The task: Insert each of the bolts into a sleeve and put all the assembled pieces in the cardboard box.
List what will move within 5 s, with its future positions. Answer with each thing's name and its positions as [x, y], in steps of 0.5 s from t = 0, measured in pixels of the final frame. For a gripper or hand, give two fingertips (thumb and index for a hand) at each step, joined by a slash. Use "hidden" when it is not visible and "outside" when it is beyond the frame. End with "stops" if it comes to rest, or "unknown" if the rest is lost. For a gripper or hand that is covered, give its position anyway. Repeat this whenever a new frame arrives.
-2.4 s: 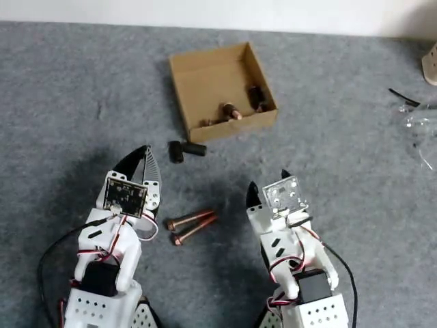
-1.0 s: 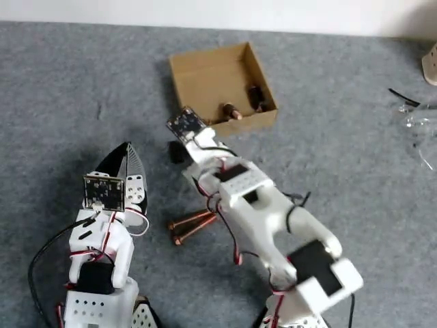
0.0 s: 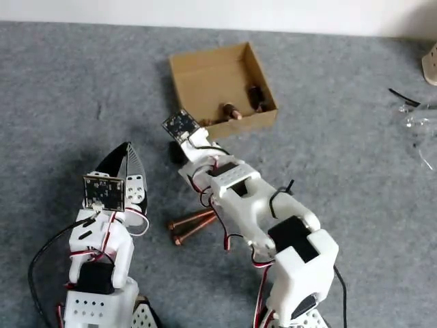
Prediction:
black sleeve: hidden hidden hidden hidden hidden hidden hidden hidden hidden [236, 167] [264, 181]
black sleeve: [176, 152] [169, 153] stops
left gripper: [126, 142]/[130, 142] [126, 142]/[130, 142] [126, 142]/[130, 142] [125, 142]/[130, 142] [125, 142]/[129, 142] [125, 142]/[129, 142] [125, 142]/[129, 142] [125, 142]/[129, 142] [125, 142]/[129, 142] [125, 142]/[129, 142] [145, 145]/[149, 145]
right gripper: [182, 156]/[203, 142] [178, 154]/[203, 142] [175, 153]/[203, 142] [176, 152]/[199, 140] [177, 149]/[193, 138] [178, 148]/[190, 138] [178, 147]/[190, 138] [181, 147]/[193, 138] [197, 153]/[209, 146] [231, 168]/[243, 163] [258, 180]/[271, 176]

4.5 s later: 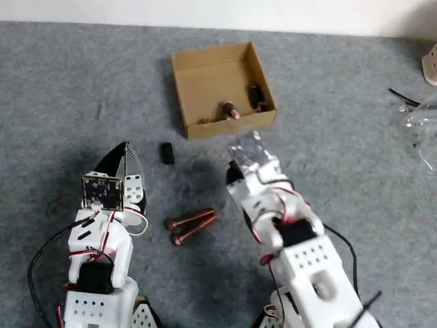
black sleeve: [236, 167] [264, 181] [261, 181] [259, 181] [259, 180] stops
left gripper: [125, 142]/[129, 142] [145, 145]/[149, 145] [167, 175]/[171, 178] [182, 207]/[186, 214] [177, 218]/[181, 231] [178, 221]/[183, 237] [182, 221]/[187, 239] [185, 221]/[189, 240] [186, 221]/[191, 241] [187, 221]/[191, 239] [185, 227]/[187, 234]
right gripper: [231, 168]/[243, 163] [258, 180]/[271, 176] [255, 181]/[268, 176] [252, 182]/[266, 176] [252, 180]/[266, 174] [252, 178]/[266, 173] stops

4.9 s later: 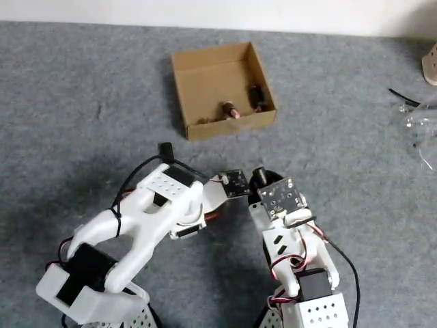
copper bolt: [193, 222] [182, 258] [154, 276] [158, 245] [152, 232] [152, 235] stops
left gripper: [188, 220]/[190, 228] [174, 253]/[172, 261] [150, 271]/[147, 279] [152, 241]/[151, 249] [145, 228]/[144, 240] [145, 230]/[143, 252] [139, 201]/[152, 214] [134, 195]/[158, 198] [132, 224]/[161, 215] [130, 241]/[160, 231] [137, 249]/[166, 241]

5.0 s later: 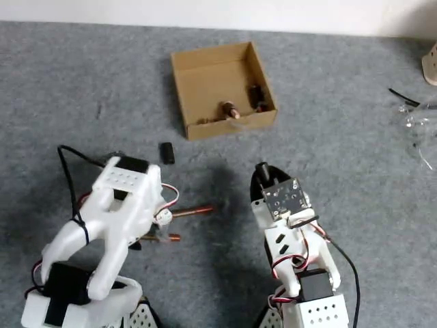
black sleeve: [263, 173] [263, 173] [263, 173] [263, 173] [263, 173] [263, 173] [263, 173] [263, 173] [263, 173] [263, 173] [238, 184]
copper bolt: [153, 236] [154, 238] [154, 239] [137, 214] [120, 189] [99, 141] [81, 146] [69, 195] [110, 181] [165, 151] [177, 149]
left gripper: [137, 249]/[166, 241] [139, 249]/[160, 236] [142, 249]/[156, 236] [128, 220]/[140, 210] [113, 192]/[123, 185] [93, 145]/[103, 139] [77, 149]/[88, 143] [67, 196]/[80, 189] [108, 180]/[120, 175] [162, 148]/[173, 145] [173, 145]/[185, 142]
right gripper: [255, 172]/[270, 166] [255, 172]/[270, 166] [255, 172]/[270, 166] [255, 172]/[270, 166] [255, 172]/[270, 166] [255, 172]/[270, 166] [255, 172]/[270, 166] [255, 172]/[270, 166] [255, 172]/[270, 166] [255, 172]/[270, 166] [229, 183]/[242, 176]

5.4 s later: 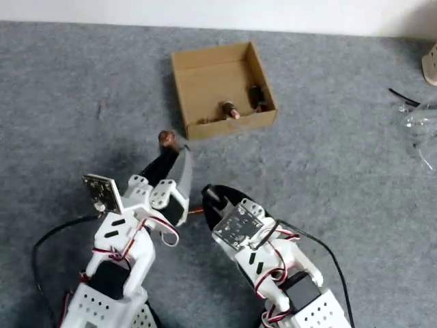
black sleeve: [212, 195] [212, 194] [211, 189] [211, 190] [212, 190] [213, 191] [215, 191] [220, 190] [222, 189] [224, 185] [232, 181]
copper bolt: [178, 152] [188, 154] [180, 163] [182, 162] [184, 163] [190, 168] [194, 170] [209, 180] [220, 189] [227, 188] [236, 184]
left gripper: [173, 149]/[186, 146] [184, 155]/[196, 152] [175, 163]/[187, 158] [176, 161]/[188, 155] [180, 163]/[191, 157] [185, 169]/[196, 164] [188, 171]/[200, 166] [194, 176]/[219, 173] [190, 175]/[227, 173] [165, 164]/[197, 151] [154, 160]/[177, 148]
right gripper: [203, 195]/[215, 186] [202, 194]/[214, 184] [201, 189]/[214, 179] [201, 189]/[214, 179] [202, 190]/[214, 179] [202, 191]/[215, 179] [205, 191]/[217, 179] [210, 191]/[223, 178] [213, 190]/[226, 178] [214, 184]/[227, 173] [222, 179]/[235, 169]

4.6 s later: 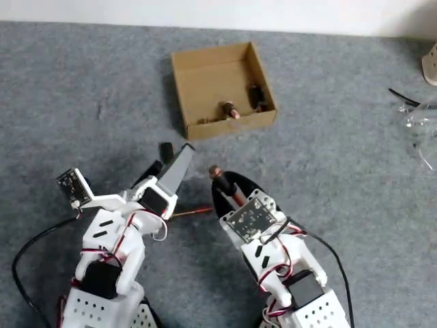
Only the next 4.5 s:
black sleeve: [224, 184] [234, 180] [244, 176] [254, 172] [253, 167] hidden hidden hidden [240, 108] [241, 108]
copper bolt: [228, 187] [237, 183] [247, 179] [256, 176] [255, 172] hidden hidden hidden [246, 111] [245, 110]
left gripper: [159, 162]/[189, 146] [153, 159]/[175, 148] [147, 156]/[160, 151] [141, 153]/[145, 154] stops
right gripper: [214, 183]/[227, 172] [224, 178]/[237, 168] [234, 173]/[248, 164] [244, 167]/[259, 160] [243, 165]/[259, 158] [236, 87]/[249, 81] [251, 76]/[265, 72] [250, 80]/[263, 76] [249, 87]/[265, 78] [255, 82]/[273, 73]
hand on the right: outside outside outside outside outside outside [336, 326]/[348, 316] [328, 325]/[338, 314] outside outside

